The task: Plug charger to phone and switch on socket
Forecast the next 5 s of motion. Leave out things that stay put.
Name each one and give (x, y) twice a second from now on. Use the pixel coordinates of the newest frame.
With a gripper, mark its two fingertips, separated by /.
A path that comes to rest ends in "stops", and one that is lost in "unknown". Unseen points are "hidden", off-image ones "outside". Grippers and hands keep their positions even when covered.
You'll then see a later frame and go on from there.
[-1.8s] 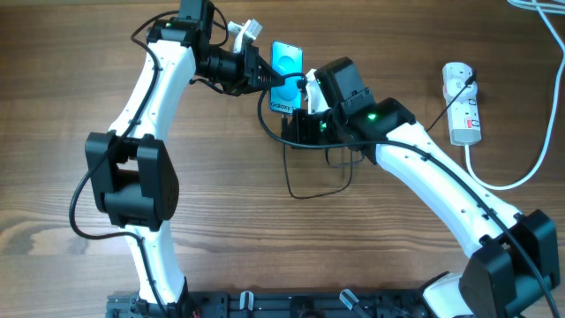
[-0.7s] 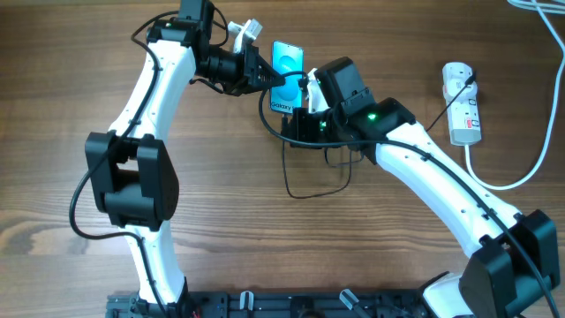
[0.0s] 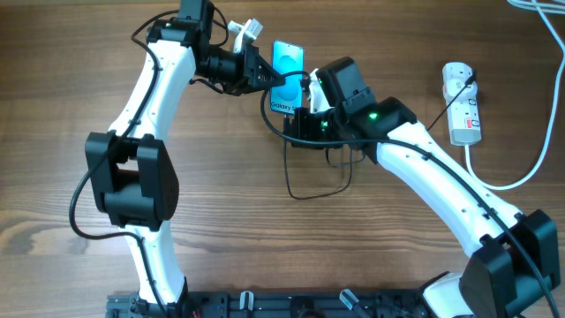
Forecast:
blue Galaxy smartphone: (287, 77) (287, 77) (287, 78) (286, 78) (285, 78) (284, 77) (281, 74) (280, 74) (284, 82) (289, 93) (293, 104)
robot's left gripper: (283, 82)/(283, 82) (283, 82)/(283, 81) (282, 83)/(283, 82) (282, 83)/(283, 83) (282, 83)/(283, 83) (280, 82)/(280, 82) (278, 80)/(278, 80) (276, 80)/(277, 80) (283, 90)/(284, 90) (281, 96)/(281, 96) (287, 106)/(287, 106)
robot's right gripper: (286, 135)/(287, 135) (284, 133)/(284, 133) (283, 134)/(283, 134) (284, 134)/(284, 134) (283, 132)/(284, 133) (282, 130)/(282, 130) (280, 125)/(280, 125) (279, 125)/(279, 125) (284, 106)/(292, 107) (285, 114)/(321, 123) (353, 112)/(387, 129)

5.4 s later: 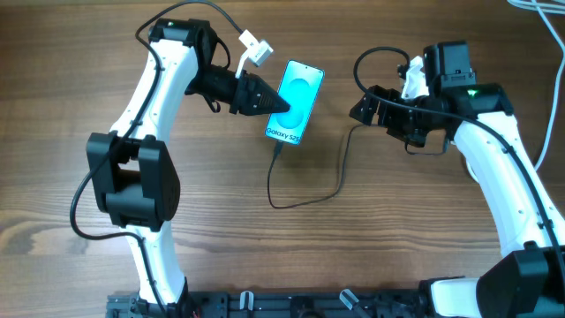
blue Galaxy smartphone: (295, 102) (292, 104) (287, 108) (283, 114) (281, 124) (279, 128) (276, 129) stops
black charger cable: (346, 155) (348, 155) (350, 156) (353, 158) (355, 161) stops
robot's left gripper: (288, 105)/(288, 106) (282, 89)/(283, 89) (276, 103)/(276, 103) (280, 118)/(280, 118) (279, 126)/(280, 126) (276, 131)/(279, 130) (271, 133)/(278, 131) (262, 136)/(274, 133) (252, 141)/(266, 137) (184, 84)/(223, 72) (171, 83)/(212, 71)
robot's right gripper: (353, 113)/(388, 130) (352, 114)/(387, 131) (352, 114)/(387, 131) (352, 114)/(387, 131) (352, 114)/(387, 131) (352, 114)/(387, 131) (352, 114)/(387, 131) (352, 116)/(387, 132) (356, 120)/(392, 136) (393, 104)/(429, 129) (506, 85)/(534, 123)

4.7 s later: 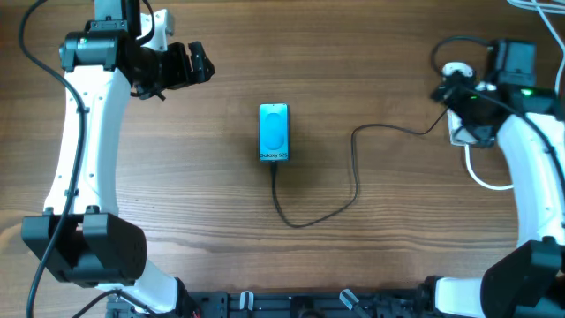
robot's right gripper: (445, 94)/(479, 126) (508, 89)/(535, 127) (486, 93)/(516, 123) (478, 103)/(508, 130) (477, 101)/(507, 128) (475, 100)/(504, 128) (473, 101)/(502, 128) (466, 104)/(494, 132) (479, 82)/(511, 116) (437, 131)/(477, 159) (428, 135)/(467, 163)

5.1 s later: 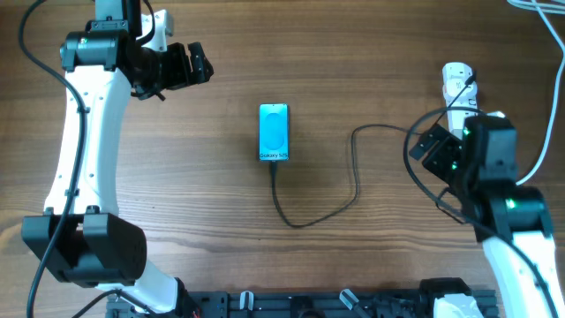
robot's left gripper: (170, 83)/(211, 71) (170, 83)/(211, 71) (170, 83)/(211, 71) (170, 83)/(211, 71) (170, 83)/(211, 71) (170, 83)/(211, 71) (170, 83)/(211, 71) (170, 83)/(211, 71) (170, 83)/(211, 71) (170, 83)/(211, 71) (170, 96)/(211, 84)
robot's right gripper: (423, 136)/(463, 164) (415, 142)/(453, 168) (455, 160)/(494, 185) (433, 159)/(482, 165) (411, 159)/(458, 157) (405, 161)/(452, 159) (423, 160)/(474, 163) (414, 161)/(465, 161) stops

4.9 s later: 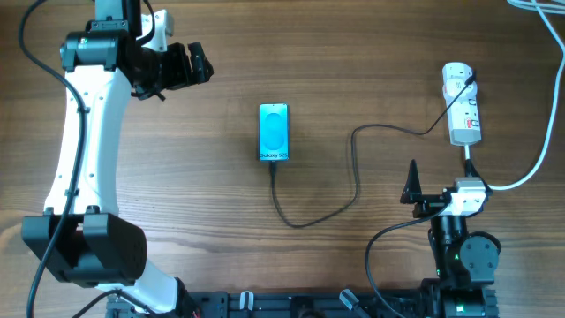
robot's left gripper: (170, 83)/(211, 71) (159, 103)/(204, 92) (159, 149)/(204, 142) (154, 171)/(202, 171) (155, 165)/(202, 170) (142, 160)/(191, 161) (144, 169)/(192, 168) stops

